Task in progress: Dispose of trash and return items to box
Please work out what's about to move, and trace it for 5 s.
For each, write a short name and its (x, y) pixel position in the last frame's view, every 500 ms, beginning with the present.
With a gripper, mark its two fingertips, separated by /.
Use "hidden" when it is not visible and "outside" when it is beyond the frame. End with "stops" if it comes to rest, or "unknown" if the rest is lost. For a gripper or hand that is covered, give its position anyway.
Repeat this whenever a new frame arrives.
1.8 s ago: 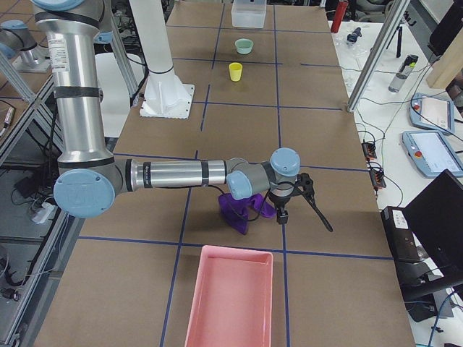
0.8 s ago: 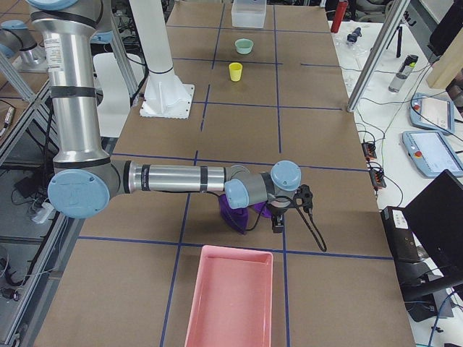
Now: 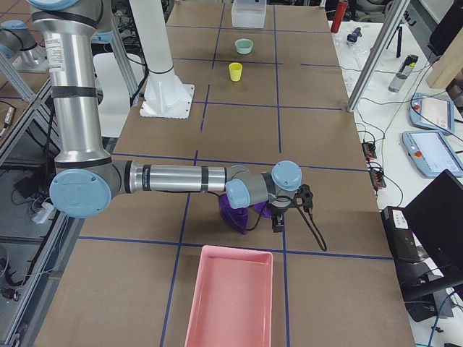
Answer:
yellow cup: (235, 72) (235, 72) (235, 72) (235, 72) (235, 72) (235, 72) (236, 72) (237, 72) (238, 72) (242, 62) (248, 46)
robot's left gripper: (260, 1)/(255, 5) (253, 16)/(251, 20) (241, 45)/(241, 50) (236, 53)/(237, 61) (236, 55)/(237, 63) (236, 58)/(237, 66) (237, 62)/(238, 69) (238, 64)/(238, 70) (239, 67)/(239, 70) (239, 62)/(239, 62) (247, 42)/(247, 42)

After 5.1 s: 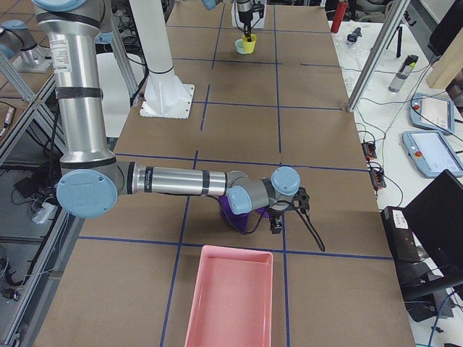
yellow cup: (249, 44) hidden hidden hidden hidden hidden (247, 8) (246, 10) stops
robot's left gripper: (249, 39)/(249, 39) (260, 13)/(260, 14) outside outside outside (249, 5)/(249, 5) (248, 6)/(248, 6) (247, 7)/(247, 7) (248, 6)/(245, 8) (254, 2)/(250, 4) outside
robot's right gripper: (269, 207)/(273, 229) (269, 205)/(273, 227) (270, 204)/(274, 226) (270, 204)/(275, 225) (269, 204)/(275, 225) (269, 203)/(274, 224) (269, 203)/(275, 224) (269, 202)/(275, 223) (269, 202)/(275, 223) (269, 202)/(275, 223) (266, 195)/(267, 216)

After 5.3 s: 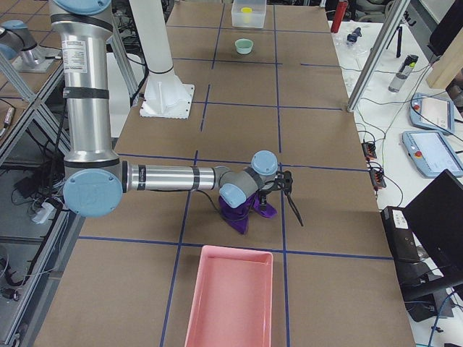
purple cloth: (243, 211) (246, 207) (249, 203) (250, 212) (248, 236) (247, 260) (236, 280) (231, 290) stops
robot's left gripper: outside outside (262, 11)/(260, 13) (259, 24)/(258, 27) (259, 28)/(257, 31) (258, 29)/(257, 32) (255, 30)/(253, 35) (246, 36)/(244, 41) (241, 36)/(239, 42) (241, 40)/(239, 45) (241, 42)/(240, 42)
robot's right gripper: (263, 186)/(262, 206) (256, 192)/(256, 206) (251, 190)/(251, 191) (258, 193)/(257, 195) (259, 213)/(259, 215) (251, 242)/(251, 244) (238, 274)/(238, 276) (237, 279)/(237, 282) (239, 265)/(241, 287) (262, 230)/(266, 258) (264, 218)/(269, 244)

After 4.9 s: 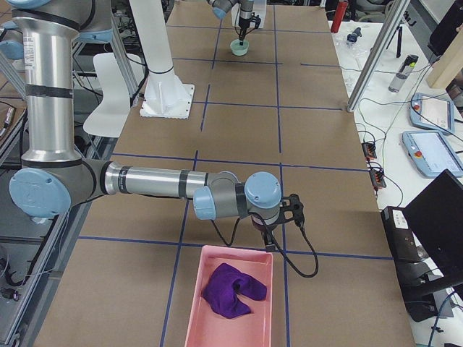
mint green bowl: (239, 48) (245, 31) (250, 14) (255, 0) (255, 0) (253, 4) (252, 8) stops
robot's left gripper: (241, 43)/(240, 43) (246, 29)/(246, 29) (256, 0)/(256, 1) outside outside outside outside outside outside (260, 2)/(256, 7) (254, 5)/(249, 8)
robot's right gripper: (264, 219)/(269, 245) (265, 207)/(270, 231) (267, 187)/(270, 210) (263, 187)/(265, 209) (262, 188)/(264, 209) (261, 189)/(263, 211) (261, 189)/(263, 211) (264, 200)/(265, 222) (265, 198)/(266, 222) (262, 197)/(265, 220) (256, 201)/(258, 225)

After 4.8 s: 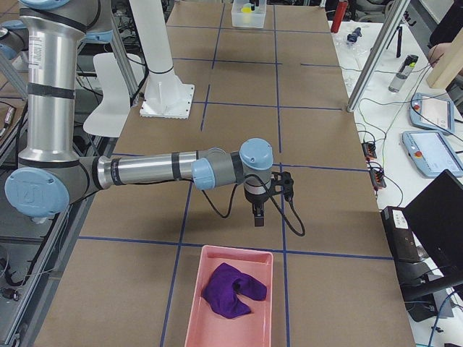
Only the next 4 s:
robot's left gripper: (256, 4)/(252, 8) (251, 7)/(247, 9) (250, 8)/(246, 9) (246, 4)/(242, 6) (245, 4)/(241, 7) outside/(246, 5) outside/(254, 2) outside outside
robot's right gripper: (257, 199)/(259, 223) (255, 201)/(256, 225) (253, 199)/(254, 223) (250, 202)/(250, 226) (251, 207)/(251, 231) (249, 209)/(250, 232) stops

